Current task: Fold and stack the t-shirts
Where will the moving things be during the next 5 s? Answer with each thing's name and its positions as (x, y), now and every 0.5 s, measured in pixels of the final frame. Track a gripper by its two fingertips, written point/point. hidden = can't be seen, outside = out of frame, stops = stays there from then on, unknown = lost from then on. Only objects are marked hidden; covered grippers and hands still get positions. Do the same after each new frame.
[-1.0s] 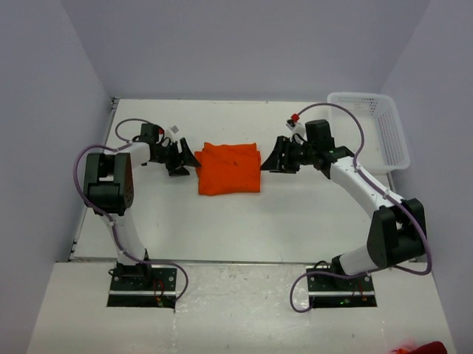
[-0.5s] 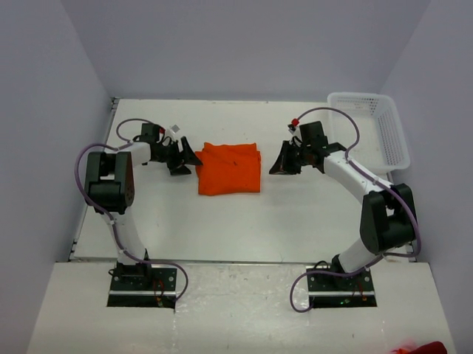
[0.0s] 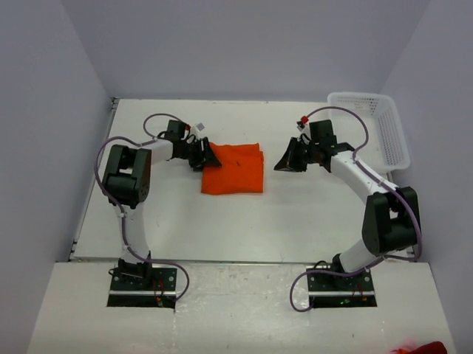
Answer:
folded orange t-shirt: (232, 169) (221, 156) (199, 140) (167, 129) (148, 125) (142, 122) stops
robot's left gripper: (214, 170)/(221, 166) (218, 165)/(218, 165) (181, 132)/(181, 132) (142, 132)/(142, 132) (130, 127)/(130, 127) (126, 119)/(126, 119) (108, 110)/(131, 113) (144, 71)/(144, 71) (177, 114)/(177, 114) (152, 120)/(152, 120) (160, 127)/(160, 127)
robot's right gripper: (275, 168)/(275, 168) (279, 172)/(279, 172) (272, 180)/(272, 180) (271, 197)/(271, 197) (271, 203)/(271, 203) (269, 206)/(269, 206) (265, 211)/(265, 211) (264, 212)/(264, 212) (277, 211)/(277, 211) (283, 216)/(283, 216) (280, 215)/(280, 215)

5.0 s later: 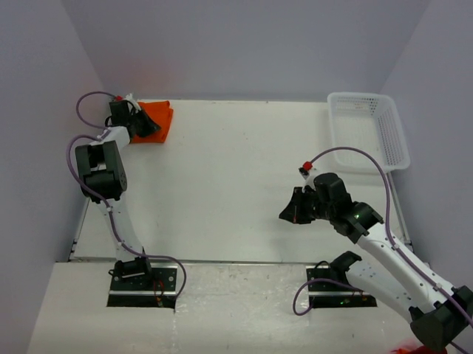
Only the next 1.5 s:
robot's left gripper: (161, 128)/(161, 128) (163, 139)/(163, 139) (164, 127)/(164, 127) (166, 80)/(175, 81)
robot's right gripper: (280, 215)/(280, 215) (280, 215)/(280, 215) (277, 213)/(277, 213) (265, 209)/(276, 207)

